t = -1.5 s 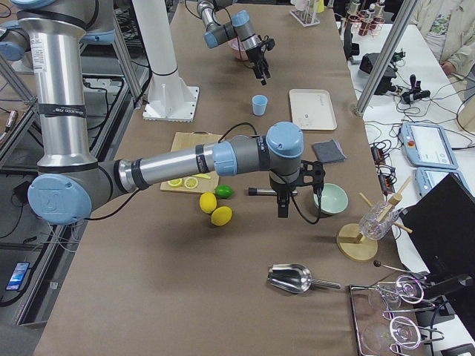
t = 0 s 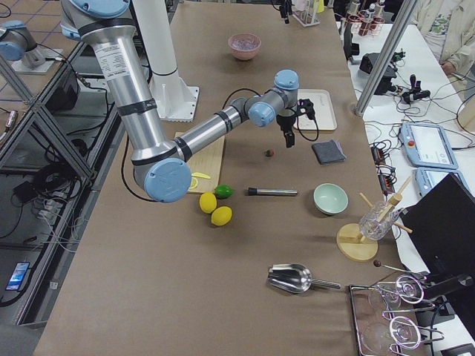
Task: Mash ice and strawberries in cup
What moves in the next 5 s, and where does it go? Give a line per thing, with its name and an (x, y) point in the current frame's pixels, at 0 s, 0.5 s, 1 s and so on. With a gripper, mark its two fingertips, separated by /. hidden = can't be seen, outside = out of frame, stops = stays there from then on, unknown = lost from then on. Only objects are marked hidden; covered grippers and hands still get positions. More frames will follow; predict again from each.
small red strawberry: (269, 154) (269, 154) (269, 154) (272, 150) (278, 143) (284, 136) (282, 124) (272, 107) (266, 94) hidden hidden
robot's left gripper: (291, 18)/(288, 26) (289, 12)/(285, 20) (288, 11)/(284, 19) (287, 10)/(284, 18) (287, 10)/(283, 18) (287, 9)/(284, 17) (289, 4)/(285, 12) outside/(284, 7) stops
robot's right gripper: (284, 131)/(289, 147) (276, 139)/(282, 154) (271, 143)/(277, 158) (268, 145)/(274, 159) (269, 151)/(272, 158) (276, 146)/(278, 151) (285, 111)/(287, 116) (272, 93)/(274, 98) (262, 92)/(264, 97) (259, 94)/(261, 99) (261, 89)/(268, 102)

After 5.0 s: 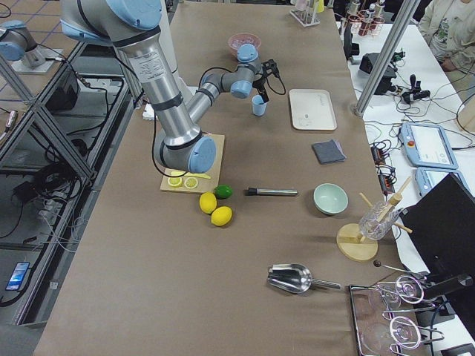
steel muddler with black tip: (272, 192) (272, 192) (272, 192) (272, 192) (272, 192) (272, 192) (276, 190) (283, 185) (290, 181) (297, 147) (301, 103)
robot's left gripper: outside/(284, 6) outside/(286, 2) outside stops
robot's right gripper: (260, 89)/(267, 102) (279, 97)/(283, 112) (286, 133)/(287, 149) (283, 164)/(283, 181) (289, 181)/(289, 199) (284, 181)/(286, 198) (283, 184)/(284, 201) (284, 189)/(284, 199) (297, 184)/(297, 189) (319, 148)/(320, 153) (312, 96)/(315, 100)

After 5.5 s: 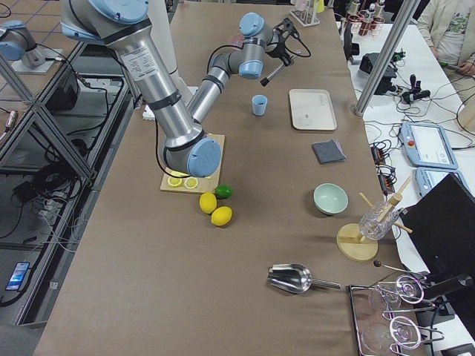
steel muddler with black tip: (277, 71) (276, 71) (275, 72) (273, 76) (272, 80) (270, 82) (269, 85) (267, 87) (268, 85) (270, 81) (271, 78)
robot's right gripper: (290, 60)/(292, 64) (279, 55)/(282, 59) (280, 62)/(284, 66) (278, 64)/(281, 68) (278, 72)/(281, 75) (276, 73)/(279, 77) (273, 78)/(276, 81) (271, 81)/(274, 85) (274, 70)/(277, 74) (282, 66)/(285, 69) (276, 69)/(279, 73)

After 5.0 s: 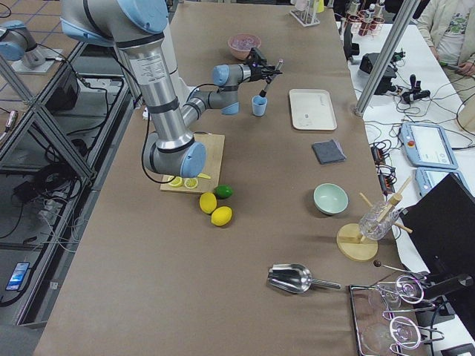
steel muddler with black tip: (272, 78) (269, 85) (270, 86) (277, 77) (285, 74) (292, 111) (299, 147) (293, 168) (281, 180) (276, 185) (273, 187)
robot's right gripper: (277, 69)/(280, 73) (276, 77)/(278, 80) (274, 81)/(276, 84) (279, 69)/(282, 72) (291, 60)/(295, 64) (314, 96)/(317, 100) (319, 142)/(320, 147) (304, 177)/(305, 182) (292, 183)/(293, 188) (285, 185)/(286, 190) (283, 184)/(283, 193)

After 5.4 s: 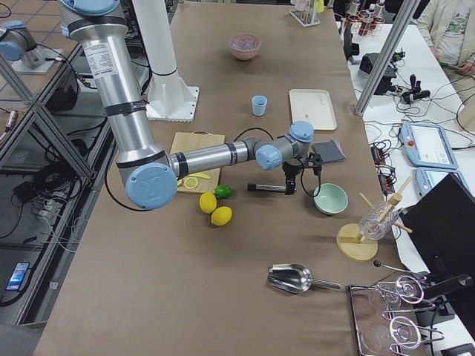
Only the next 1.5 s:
robot's right gripper: (287, 177)/(288, 194) (299, 194)/(303, 214) (277, 235)/(279, 262) (260, 252)/(258, 281)

